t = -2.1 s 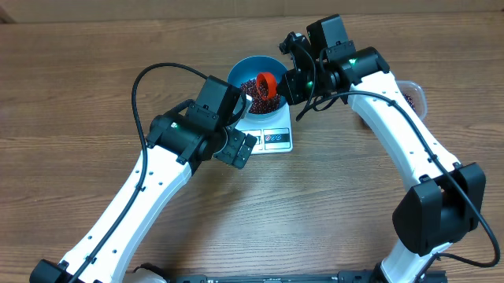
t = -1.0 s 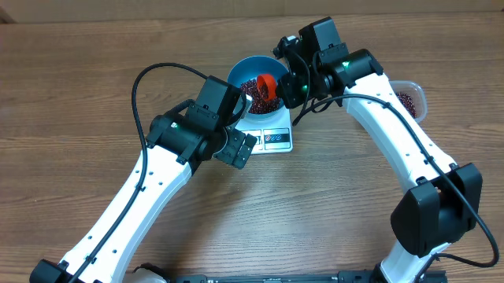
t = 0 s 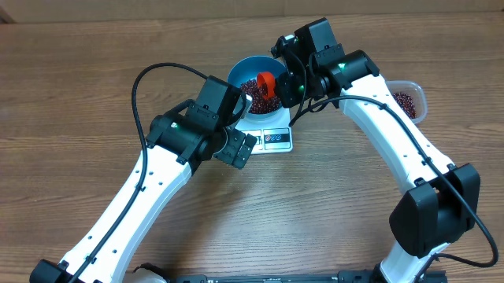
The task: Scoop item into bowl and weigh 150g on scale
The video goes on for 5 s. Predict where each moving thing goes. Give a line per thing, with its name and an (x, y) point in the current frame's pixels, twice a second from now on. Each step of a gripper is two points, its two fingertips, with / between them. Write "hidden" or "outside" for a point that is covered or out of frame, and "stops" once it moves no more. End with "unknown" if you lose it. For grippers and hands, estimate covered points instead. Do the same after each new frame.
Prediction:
red measuring scoop: (269, 86) (267, 84) (268, 84) (268, 85) (270, 83) (269, 83) (269, 86) (271, 83) (276, 85) (272, 76) (277, 73)
robot's right gripper: (279, 90)/(279, 90) (278, 89)/(278, 89) (278, 90)/(278, 90) (278, 92)/(278, 92) (280, 87)/(280, 87) (279, 90)/(279, 89) (280, 91)/(280, 91) (282, 88)/(283, 88) (287, 89)/(287, 89) (283, 83)/(283, 83) (287, 83)/(287, 83)

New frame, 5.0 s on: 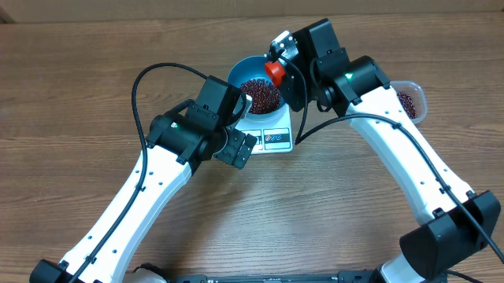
red measuring scoop: (277, 73) (291, 64) hidden hidden (400, 103) (393, 106) (385, 110) (381, 107) stops
robot's right gripper: (287, 83)/(287, 83) (286, 79)/(286, 79) (374, 77)/(374, 77) (413, 89)/(413, 89) (399, 100)/(399, 100) (393, 104)/(393, 104) (378, 108)/(378, 108) (386, 107)/(386, 107) (385, 111)/(385, 111) (390, 110)/(390, 110) (393, 110)/(393, 110)

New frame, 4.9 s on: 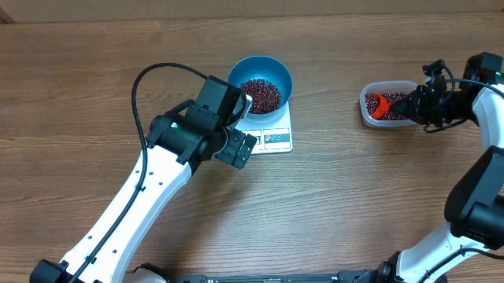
red measuring scoop: (382, 106) (387, 107) (391, 106) (390, 105) (371, 94) (334, 79) (287, 75) (271, 89) (268, 86) (272, 84) (275, 83)
robot's right gripper: (392, 109)/(392, 109) (399, 111)/(399, 111) (411, 112)/(411, 112) (411, 112)/(411, 112) (405, 104)/(406, 104) (355, 89)/(355, 89) (299, 80)/(299, 80) (286, 90)/(286, 90) stops

